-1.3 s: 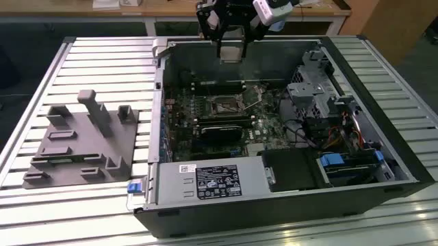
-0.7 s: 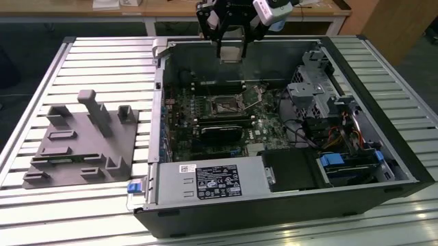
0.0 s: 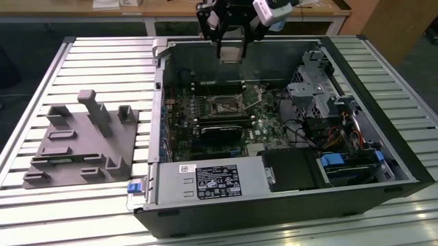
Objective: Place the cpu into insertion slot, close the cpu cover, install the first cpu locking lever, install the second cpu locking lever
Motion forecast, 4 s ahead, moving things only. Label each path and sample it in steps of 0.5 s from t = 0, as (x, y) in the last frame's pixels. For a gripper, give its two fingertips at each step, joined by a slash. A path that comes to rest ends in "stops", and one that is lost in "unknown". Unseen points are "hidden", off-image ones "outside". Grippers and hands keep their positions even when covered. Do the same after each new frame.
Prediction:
silver square CPU: (231, 55) (231, 57) (231, 59) (230, 60) (230, 62) (230, 64) (230, 66) (229, 68) (229, 70)
gripper: (241, 63)/(221, 63) (241, 65)/(221, 65) (240, 67)/(221, 67) (240, 68)/(220, 68) (240, 70)/(220, 70) (239, 72)/(220, 72) (239, 74)/(220, 74) stops

